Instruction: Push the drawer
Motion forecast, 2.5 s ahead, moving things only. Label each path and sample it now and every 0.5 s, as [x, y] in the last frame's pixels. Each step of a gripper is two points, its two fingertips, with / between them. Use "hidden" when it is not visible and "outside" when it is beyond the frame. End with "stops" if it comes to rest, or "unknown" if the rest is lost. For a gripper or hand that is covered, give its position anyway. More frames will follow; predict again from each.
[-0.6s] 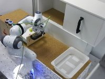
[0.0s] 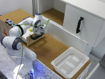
gripper: [43, 34]/[38, 32] [42, 35]/[37, 32] [42, 36]/[37, 33] [42, 37]/[38, 34] [43, 37]/[39, 34] [41, 36]/[40, 35]

